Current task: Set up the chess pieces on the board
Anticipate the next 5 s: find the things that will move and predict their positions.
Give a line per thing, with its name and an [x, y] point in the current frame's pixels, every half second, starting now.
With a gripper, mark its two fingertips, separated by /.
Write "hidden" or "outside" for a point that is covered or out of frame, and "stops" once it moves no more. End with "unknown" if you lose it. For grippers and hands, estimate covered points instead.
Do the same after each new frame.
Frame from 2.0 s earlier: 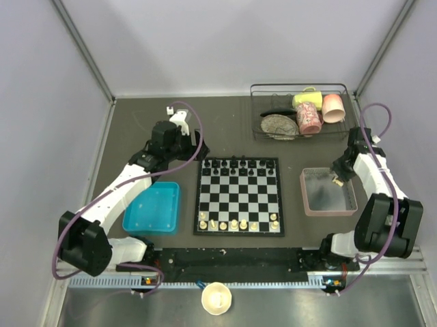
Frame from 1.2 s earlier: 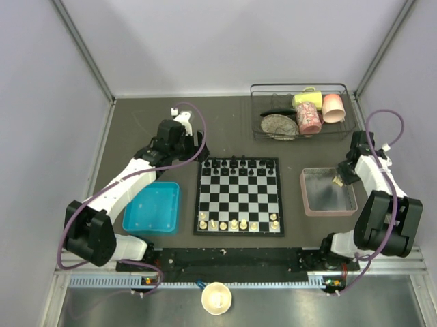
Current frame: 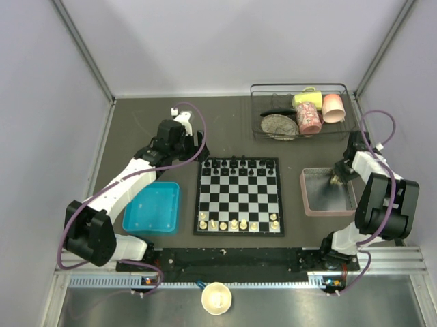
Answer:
white knight chess piece: [335, 181] [334, 178] [333, 177] [333, 176] [333, 174] hidden [260, 159] [257, 162] [255, 165] stops
robot's left gripper: [191, 152]/[209, 153] [191, 152]/[209, 153] [191, 151]/[209, 152] [192, 151]/[209, 152] [193, 149]/[210, 151] [206, 148]/[221, 149] [212, 144]/[224, 145] [233, 150]/[240, 152] [249, 154]/[254, 157] [249, 156]/[254, 158] [254, 161]/[259, 163]
robot's right gripper: [337, 176]/[339, 180] [335, 175]/[337, 179] [333, 175]/[336, 180] [333, 175]/[336, 180] [331, 174]/[334, 179] [291, 148]/[296, 150] [259, 166]/[263, 164] [256, 169]/[259, 166] [254, 172]/[256, 169] stops

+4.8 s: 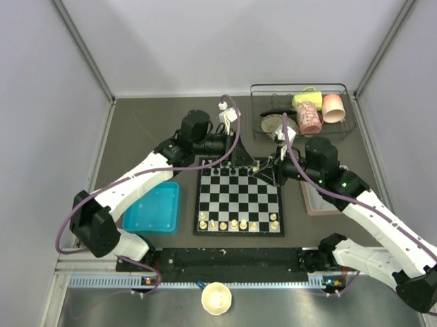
white knight chess piece: [255, 168] [257, 168] [258, 166] [258, 166] [258, 166] [257, 166] [250, 162] [251, 174] [260, 195] [265, 211] [267, 218]
robot's left gripper: [252, 161]/[257, 163] [257, 162]/[258, 163] [256, 163]/[260, 165] [255, 165]/[258, 167] [255, 165]/[259, 167] [258, 166]/[258, 166] [253, 161]/[253, 161] [241, 164]/[241, 164] [257, 191]/[257, 191] [268, 206]/[268, 206] [268, 218]/[268, 218]
robot's right gripper: [254, 173]/[257, 169] [255, 173]/[258, 170] [256, 171]/[259, 168] [256, 172]/[260, 169] [256, 173]/[259, 170] [256, 174]/[259, 170] [256, 179]/[265, 169] [285, 151]/[306, 147] [301, 147]/[322, 150] [300, 148]/[320, 151] [299, 151]/[319, 154]

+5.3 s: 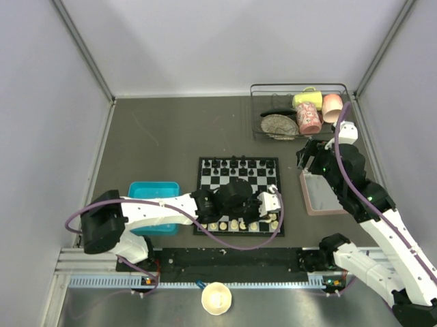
robot's left gripper: [269, 217]/[269, 217] [268, 218]/[268, 218] [267, 219]/[267, 219] [266, 221]/[266, 221] [267, 224]/[267, 224] [267, 224]/[267, 224] [267, 224]/[267, 224] [266, 222]/[267, 225] [264, 222]/[265, 227] [264, 219]/[266, 225] [259, 197]/[266, 218]

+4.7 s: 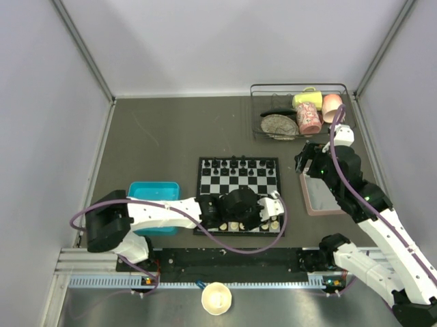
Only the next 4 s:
robot's left gripper: [264, 214]/[266, 223] [255, 183]/[267, 205] [233, 163]/[252, 179] [198, 135]/[221, 142] [186, 128]/[212, 132] [183, 128]/[209, 132] [176, 129]/[202, 132] [163, 129]/[189, 130] unknown
robot's right gripper: [297, 156]/[318, 158] [296, 150]/[323, 154] [281, 130]/[306, 135] [282, 128]/[307, 133] [285, 133]/[311, 136] [289, 136]/[315, 140] [294, 137]/[320, 142] [295, 137]/[322, 141] unknown

